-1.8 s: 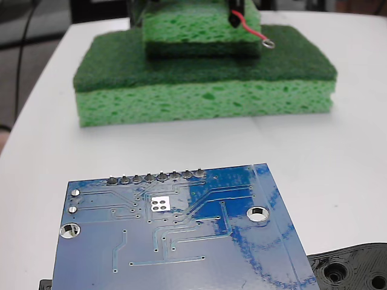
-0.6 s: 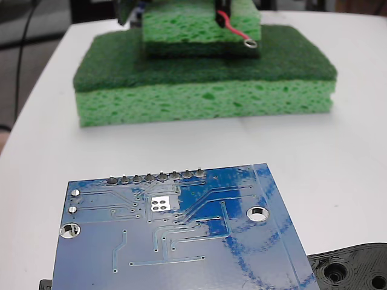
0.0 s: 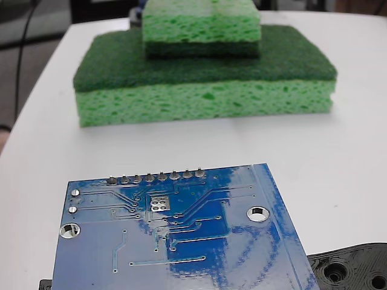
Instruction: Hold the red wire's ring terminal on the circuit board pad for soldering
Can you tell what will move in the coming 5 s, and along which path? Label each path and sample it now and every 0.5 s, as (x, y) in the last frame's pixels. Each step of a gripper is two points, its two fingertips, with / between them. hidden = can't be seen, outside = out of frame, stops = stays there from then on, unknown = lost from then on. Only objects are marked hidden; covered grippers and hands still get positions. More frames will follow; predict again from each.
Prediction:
red wire with ring terminal: hidden hidden hidden hidden (122, 93) (141, 125) (145, 138) (146, 147) (146, 160) (142, 168) (141, 170)
black robot gripper: outside outside outside outside (4, 69)/(143, 58) (16, 89)/(155, 81) (20, 102)/(157, 94) (23, 113)/(158, 104) (23, 124)/(156, 115) (22, 132)/(153, 123) (21, 134)/(151, 126)

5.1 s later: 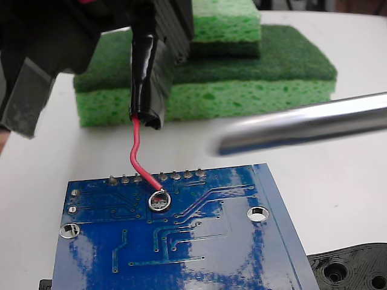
red wire with ring terminal: (141, 170) (141, 170) (141, 170) (141, 170) (141, 170) hidden hidden hidden hidden (236, 20) (236, 24)
metal soldering iron: (307, 124) (271, 163) (271, 164) (270, 165) (284, 124) hidden hidden hidden hidden hidden hidden
black robot gripper: (21, 134)/(151, 126) (21, 133)/(151, 125) (21, 133)/(151, 125) (21, 133)/(151, 125) (21, 133)/(151, 125) outside outside outside outside (124, 14)/(223, 17) (123, 17)/(223, 20)

